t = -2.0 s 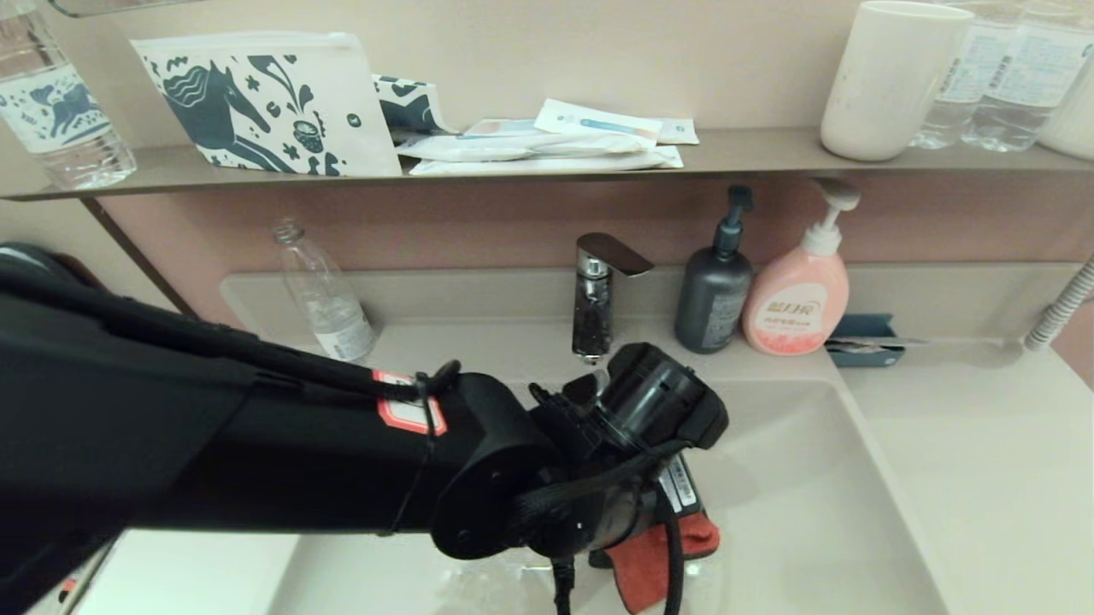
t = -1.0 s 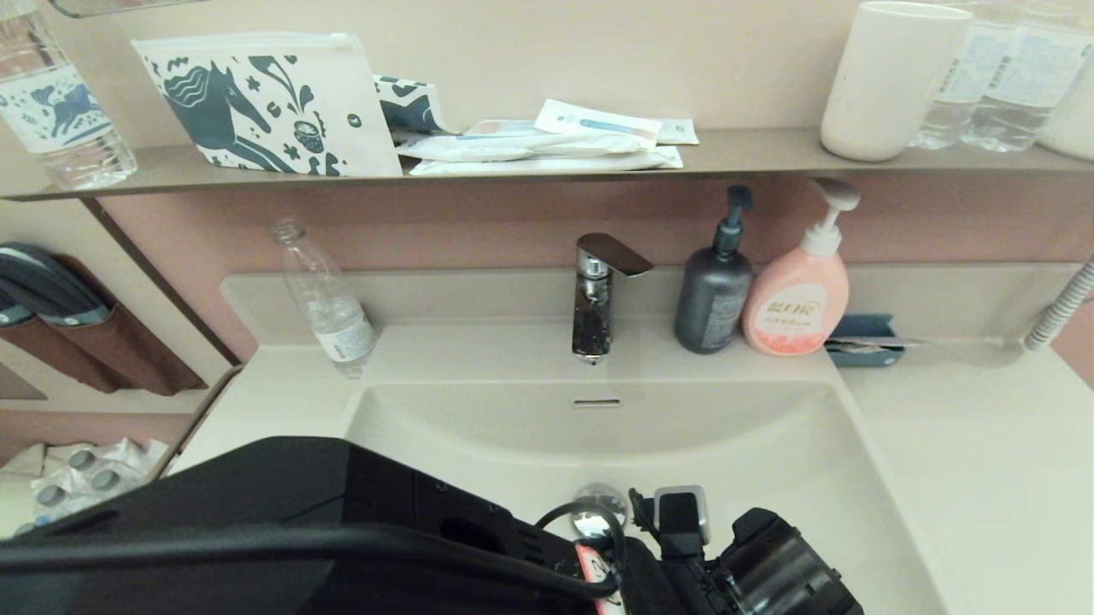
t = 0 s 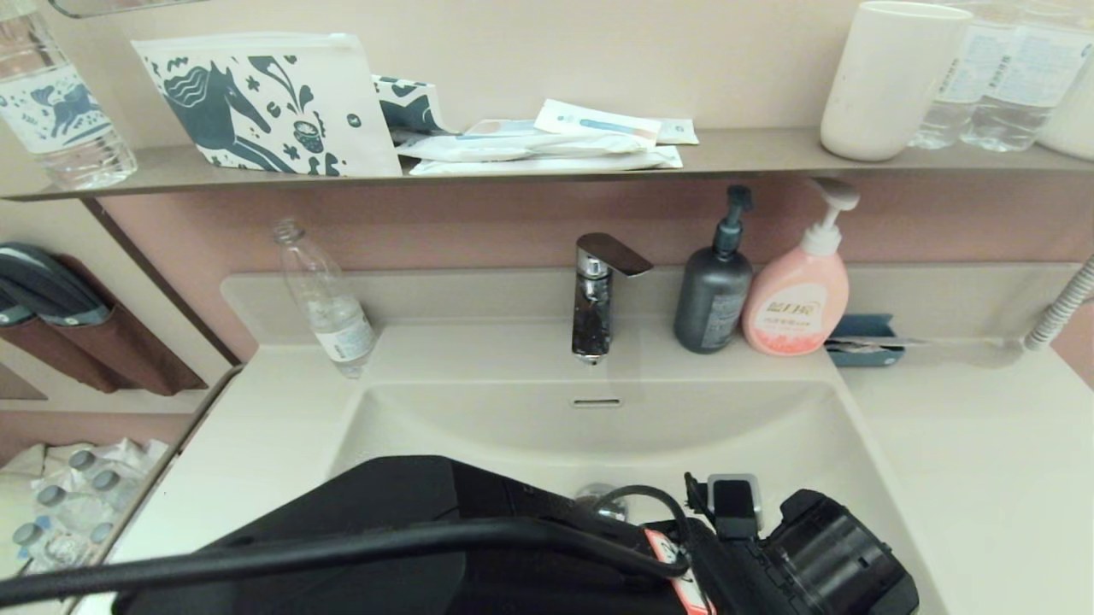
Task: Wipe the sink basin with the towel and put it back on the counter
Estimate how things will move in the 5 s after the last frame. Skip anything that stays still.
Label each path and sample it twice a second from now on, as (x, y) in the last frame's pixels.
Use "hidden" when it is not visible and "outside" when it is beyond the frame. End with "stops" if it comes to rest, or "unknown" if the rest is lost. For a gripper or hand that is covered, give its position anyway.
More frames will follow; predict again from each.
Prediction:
red and grey towel: hidden hidden hidden hidden hidden (511, 576) (492, 540) (502, 506) (535, 493) (570, 481) (617, 476)
robot's left gripper: (751, 595) (742, 579) (706, 588) (636, 604) (567, 603) (518, 552) (482, 494) (498, 461) (539, 468) (594, 473) (640, 467)

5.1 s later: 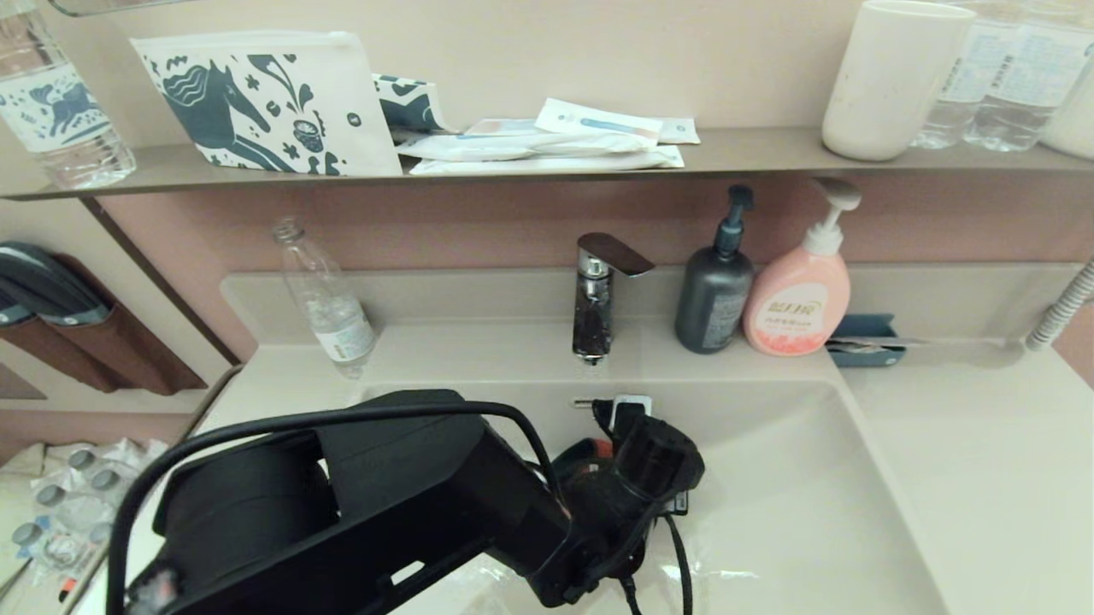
red and grey towel: (624, 475) (641, 493) (653, 512) (623, 539) (585, 552) (519, 511) (511, 482) (530, 474) (574, 474) (606, 504) (638, 534)
robot's left gripper: (649, 467) (680, 504) (671, 547) (618, 570) (550, 550) (486, 515) (488, 486) (526, 484) (590, 479) (639, 506) (660, 570)

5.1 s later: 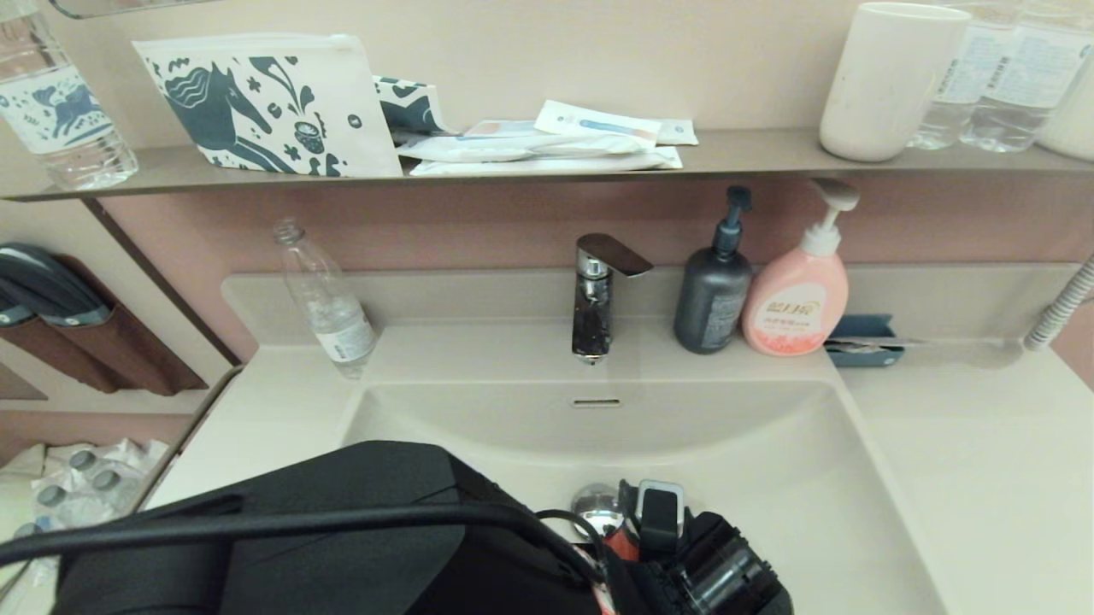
red and grey towel: (646, 542) (556, 569) (515, 526) (539, 494) (564, 461) (612, 456) (639, 489) (625, 529) (604, 484) (609, 429) (634, 379)
robot's left gripper: (647, 588) (539, 609) (490, 522) (521, 473) (576, 457) (628, 450) (651, 499) (628, 549) (599, 501) (594, 427) (622, 382)

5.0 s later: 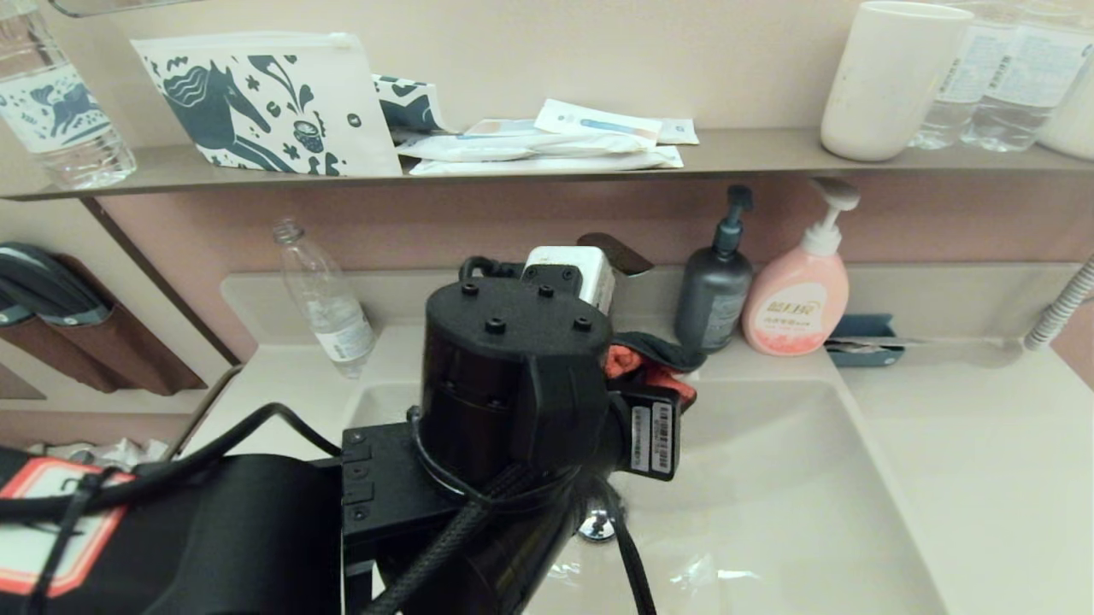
red and grey towel: (634, 379) (636, 365) (638, 360) (685, 342) (751, 356) (772, 385) (782, 397) (775, 395) (757, 386) (744, 380) (732, 374)
robot's left gripper: (622, 382) (621, 372) (627, 366) (662, 332) (733, 370) (738, 395) (739, 390) (747, 362) (726, 340) (723, 312) (716, 299)
robot's right gripper: outside outside outside (1043, 506) (879, 452) (886, 479) (868, 476) (832, 459) (817, 426) (789, 397) (757, 399)

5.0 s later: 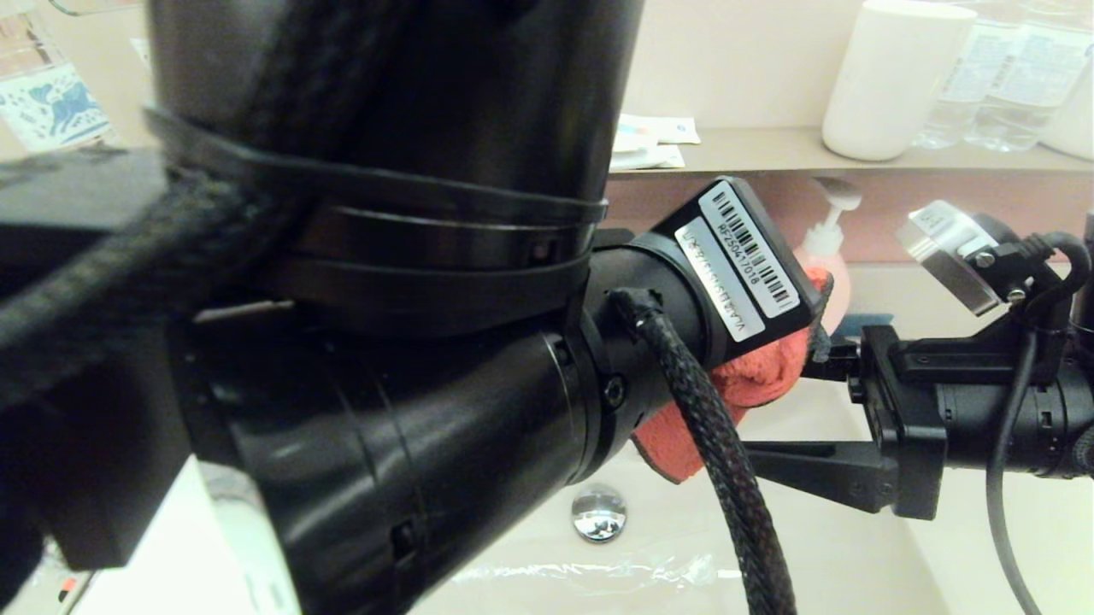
red and grey towel: (732, 374) (731, 371) (740, 379) (738, 397) (734, 404) (727, 423) (735, 480) (761, 501) (808, 487) (843, 495) (869, 515)
robot's left gripper: (716, 299) (715, 299) (718, 336) (706, 349) (701, 352) (702, 364) (681, 380) (648, 419) (559, 445) (432, 480) (200, 441)
robot's right gripper: (757, 399) (735, 392) (738, 394) (739, 398) (742, 400) (742, 401) (751, 417) (794, 441) (845, 423) (883, 431) (916, 447)

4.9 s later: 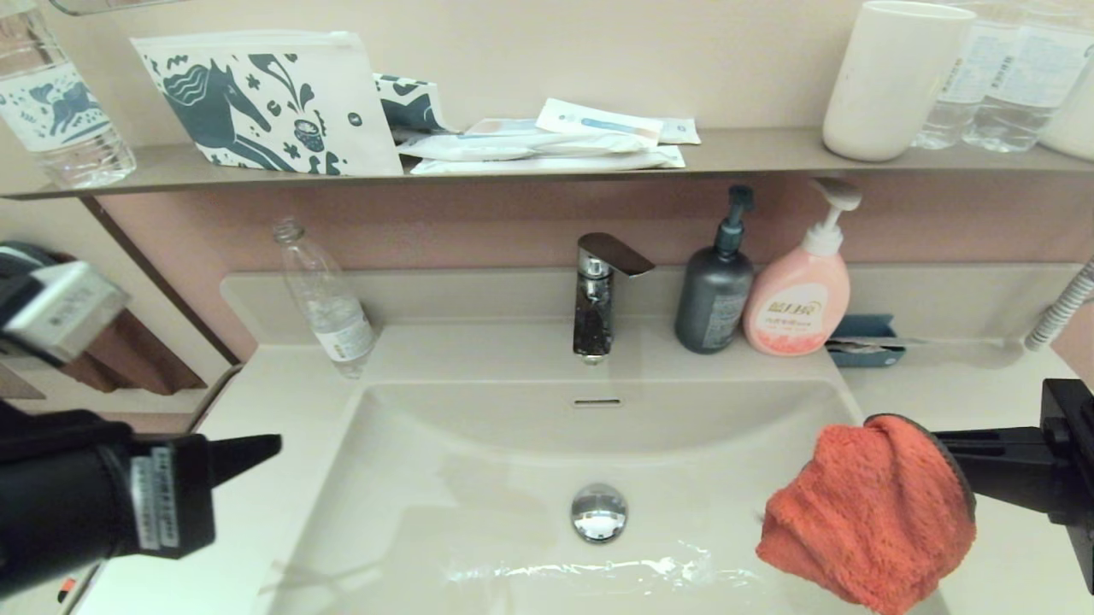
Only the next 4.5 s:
red and grey towel: (868, 514) (874, 517) (878, 523) (871, 548) (879, 587) (896, 608) hidden hidden (795, 589) (748, 593)
robot's left gripper: (237, 451) outside outside outside outside outside outside stops
robot's right gripper: (913, 448) (931, 446) (928, 458) (909, 487) (929, 560) outside outside (943, 589) (857, 565) (788, 587)

